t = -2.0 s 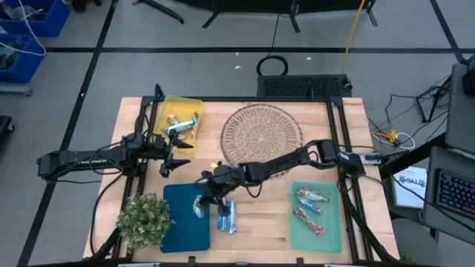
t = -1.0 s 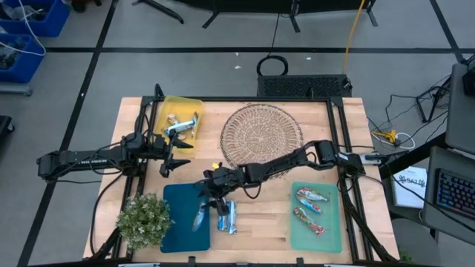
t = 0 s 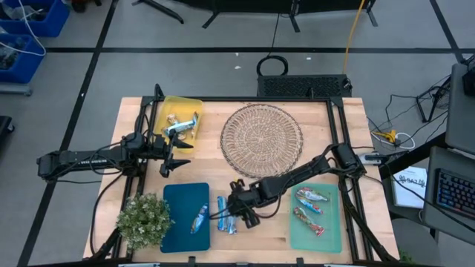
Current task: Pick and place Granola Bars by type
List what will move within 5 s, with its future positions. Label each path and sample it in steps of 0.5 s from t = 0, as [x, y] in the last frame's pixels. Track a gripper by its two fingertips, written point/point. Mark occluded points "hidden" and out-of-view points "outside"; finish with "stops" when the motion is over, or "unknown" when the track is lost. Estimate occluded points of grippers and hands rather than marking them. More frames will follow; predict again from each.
blue and silver granola bar: [232, 217] [232, 217] [230, 216] [233, 210] [236, 200] [237, 200] [240, 199] [245, 197] [248, 190] [250, 181] [240, 190]
robot's left gripper: [194, 148]/[191, 161] [194, 148]/[191, 161] [194, 148]/[191, 161] [194, 148]/[191, 161] [194, 148]/[191, 161] [194, 148]/[191, 161] [194, 148]/[191, 161] [193, 147]/[191, 161] [193, 140]/[193, 151] [196, 142]/[196, 156] [205, 142]/[206, 157]
robot's right gripper: [236, 212]/[233, 202] [236, 218]/[231, 207] [234, 219]/[229, 209] [241, 207]/[239, 197] [245, 196]/[245, 189] [242, 193]/[242, 193] [235, 197]/[235, 197] [241, 195]/[241, 195] [244, 185]/[244, 185] [244, 176]/[244, 176] [237, 189]/[237, 189]

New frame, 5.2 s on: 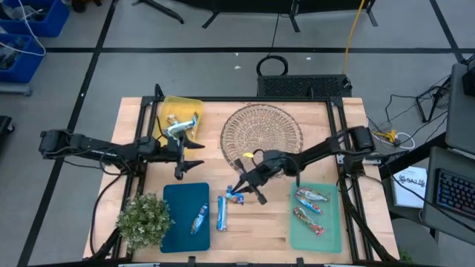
blue and silver granola bar: [235, 195] [219, 198] [205, 202] [199, 204] [197, 209] stops
robot's left gripper: [205, 147]/[204, 161] [196, 150]/[197, 163] [188, 146]/[188, 160] stops
robot's right gripper: [230, 194]/[230, 194] [216, 198]/[216, 198] [204, 201]/[204, 201] [197, 199]/[196, 197] [210, 205]/[204, 195] [230, 206]/[224, 197] [228, 210]/[221, 202] [224, 203]/[218, 194] [228, 203]/[223, 195] [226, 198]/[226, 197] [215, 197]/[215, 197]

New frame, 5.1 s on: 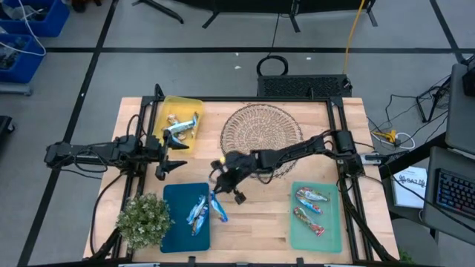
blue and silver granola bar: [218, 206] [219, 164] [219, 146] [219, 136] [218, 132] [219, 135] [220, 136] [220, 139] [220, 142] stops
robot's left gripper: [190, 148]/[188, 162] [199, 151]/[197, 166] [209, 142]/[212, 157] [218, 133]/[224, 145] [211, 133]/[218, 144] [209, 134]/[217, 146] [213, 139]/[221, 152] [213, 140]/[221, 153] [214, 147]/[221, 160] [217, 143]/[223, 156] [214, 140]/[221, 152]
robot's right gripper: [212, 194]/[212, 194] [218, 152]/[218, 152] [221, 131]/[221, 131] [222, 123]/[222, 123] [222, 123]/[222, 123] [222, 123]/[222, 123] [222, 122]/[222, 122] [223, 124]/[223, 124] [223, 123]/[223, 123] [219, 131]/[219, 131] [219, 131]/[219, 131]

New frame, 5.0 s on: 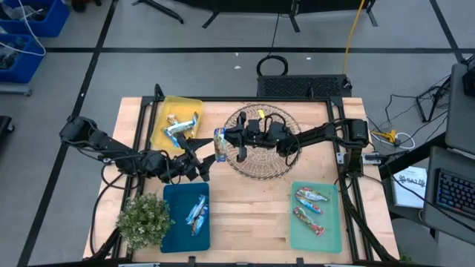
blue and silver granola bar: [220, 145] [219, 144] [219, 144] [220, 142] [219, 144] [219, 145] [214, 143] [190, 135] [182, 130] [181, 129] [184, 143]
robot's left gripper: [214, 140]/[221, 152] [213, 145]/[221, 158] [214, 146]/[221, 159] [218, 150]/[219, 151] [218, 153]/[219, 153] [218, 153]/[219, 153] [216, 151]/[216, 151] [185, 138]/[185, 138] [180, 132]/[180, 132] stops
robot's right gripper: [219, 131]/[219, 131] [218, 130]/[218, 130] [218, 130]/[218, 130] [218, 131]/[218, 131] [218, 132]/[218, 131] [217, 135]/[218, 131] [216, 138]/[218, 127] [245, 133]/[248, 121] [292, 127]/[298, 117] [298, 132]/[304, 122] [295, 142]/[300, 131]

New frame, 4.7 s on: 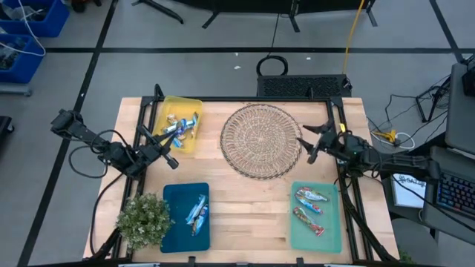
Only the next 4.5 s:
blue and silver granola bar: [181, 129] [187, 152] [189, 172] [186, 186] [184, 200] stops
robot's left gripper: [179, 130]/[179, 130] [182, 136]/[183, 136] [193, 191]/[193, 191] [189, 199]/[189, 200] [194, 181]/[196, 189] [174, 143]/[180, 155] [176, 146]/[178, 159] [183, 148]/[184, 160] [187, 148]/[188, 160] [188, 150]/[188, 161]

